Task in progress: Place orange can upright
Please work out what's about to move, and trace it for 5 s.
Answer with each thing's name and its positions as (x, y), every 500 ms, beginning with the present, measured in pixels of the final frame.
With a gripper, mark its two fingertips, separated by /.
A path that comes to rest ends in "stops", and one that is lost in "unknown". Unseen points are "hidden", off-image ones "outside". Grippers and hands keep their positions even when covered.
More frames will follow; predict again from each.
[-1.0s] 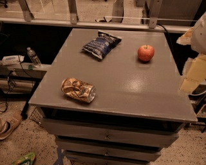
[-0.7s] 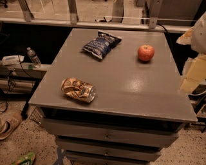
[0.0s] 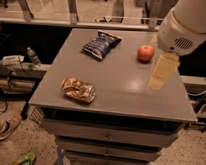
orange can: (79, 90) (79, 90) (79, 90) (79, 90) (79, 90) (79, 90) (79, 90) (79, 90) (79, 90) (82, 89) (87, 83)
robot gripper: (151, 92)/(152, 42) (145, 90)/(148, 42) (130, 84)/(138, 41) (103, 84)/(118, 47) (77, 85)/(98, 53) (70, 91)/(95, 60) (63, 97)/(91, 66) (62, 101)/(87, 73) (70, 100)/(83, 80) (72, 98)/(84, 79) (76, 92)/(86, 75)

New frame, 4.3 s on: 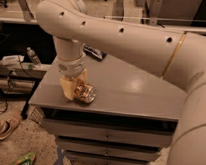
orange can: (80, 90) (85, 85) (90, 80) (93, 75) (91, 72) (90, 68) (89, 69) (89, 71) (88, 74) (88, 77) (88, 78)
robot gripper: (70, 100)/(83, 81) (74, 94)/(85, 77) (78, 89)/(87, 72) (81, 83)/(88, 68) (80, 79)/(87, 64) (79, 75)/(86, 59) (79, 75)/(85, 60) (78, 77)/(85, 62) (78, 80)/(85, 64) (78, 82)/(85, 67) (79, 82)/(86, 68)

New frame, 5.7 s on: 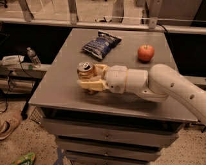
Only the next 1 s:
robot gripper: (78, 82)/(86, 69) (78, 86)/(87, 66) (78, 98)/(93, 60)

